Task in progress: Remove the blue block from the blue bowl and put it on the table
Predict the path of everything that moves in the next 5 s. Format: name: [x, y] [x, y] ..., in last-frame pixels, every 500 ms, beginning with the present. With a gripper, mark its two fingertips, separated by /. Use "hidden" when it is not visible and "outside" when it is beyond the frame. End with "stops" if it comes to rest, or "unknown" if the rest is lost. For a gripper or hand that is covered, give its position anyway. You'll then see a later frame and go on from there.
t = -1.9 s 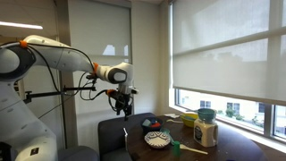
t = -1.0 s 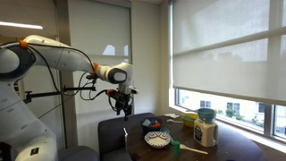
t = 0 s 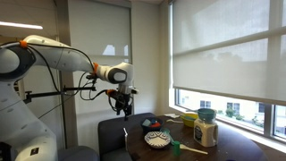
gripper: [126, 120]/[119, 115] [126, 120]/[119, 115] [130, 120]/[123, 115] [148, 116]/[141, 112] [149, 116]/[143, 111] [156, 118]/[152, 109] [154, 117]/[151, 108] [152, 123]/[150, 114] [154, 125]/[153, 116] [155, 125]/[153, 119] [156, 120]/[155, 117]

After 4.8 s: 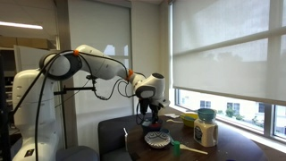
blue block: [153, 121] [160, 112] [169, 118] [173, 118] [176, 115] [176, 115] [173, 116] [171, 121] [173, 125] [177, 127] [180, 129]
gripper: [154, 123]/[154, 120] [160, 112]/[159, 108] [169, 118]/[168, 115] [175, 111]/[174, 110] [177, 112]/[176, 110] [177, 114]/[175, 112] [177, 113]/[174, 111] [172, 120]/[170, 118] [176, 122]/[174, 121] [179, 124]/[177, 123] [180, 124]/[177, 123]

